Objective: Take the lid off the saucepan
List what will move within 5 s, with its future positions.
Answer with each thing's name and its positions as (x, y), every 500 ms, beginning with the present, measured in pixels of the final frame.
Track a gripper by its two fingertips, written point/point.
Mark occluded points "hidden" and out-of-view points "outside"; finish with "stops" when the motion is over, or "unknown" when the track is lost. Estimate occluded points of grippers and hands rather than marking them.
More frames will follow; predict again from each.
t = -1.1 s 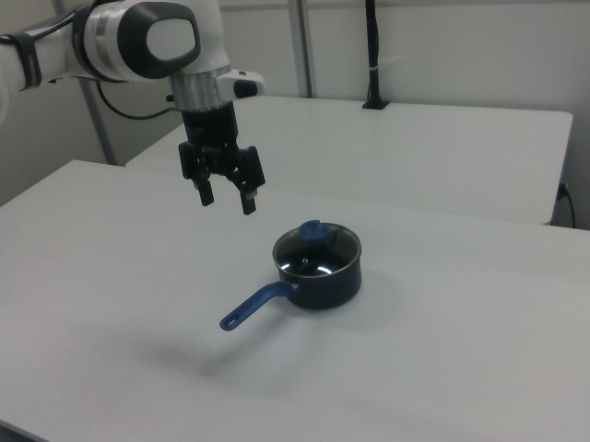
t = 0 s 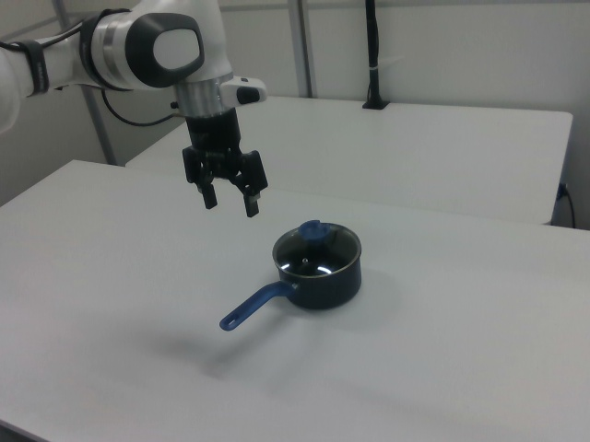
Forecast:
glass lid with blue knob: (316, 248) (316, 248) (316, 248) (316, 248) (316, 248) (316, 248) (317, 245) (318, 242) (316, 239) (273, 226) (234, 220)
gripper: (253, 214)/(215, 208) (268, 211)/(230, 205) (298, 217)/(262, 205) (329, 228)/(294, 215) (339, 235)/(305, 222) (332, 236)/(297, 224) (331, 241)/(300, 230) (329, 240)/(305, 232) (333, 229)/(309, 222) (303, 213)/(278, 207) (247, 207)/(222, 202)

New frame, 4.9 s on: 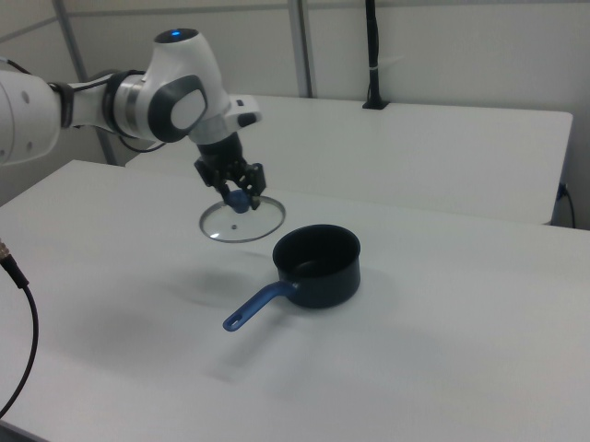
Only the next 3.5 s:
glass lid with blue knob: (242, 217) (212, 226) (198, 237) (198, 247) (200, 253) (203, 259) stops
gripper: (258, 208)/(233, 203) (223, 212)/(200, 207) (208, 230)/(187, 224) (210, 241)/(189, 235) (212, 251)/(192, 245) (213, 253)/(193, 248) (218, 247)/(189, 240) (205, 229)/(175, 219)

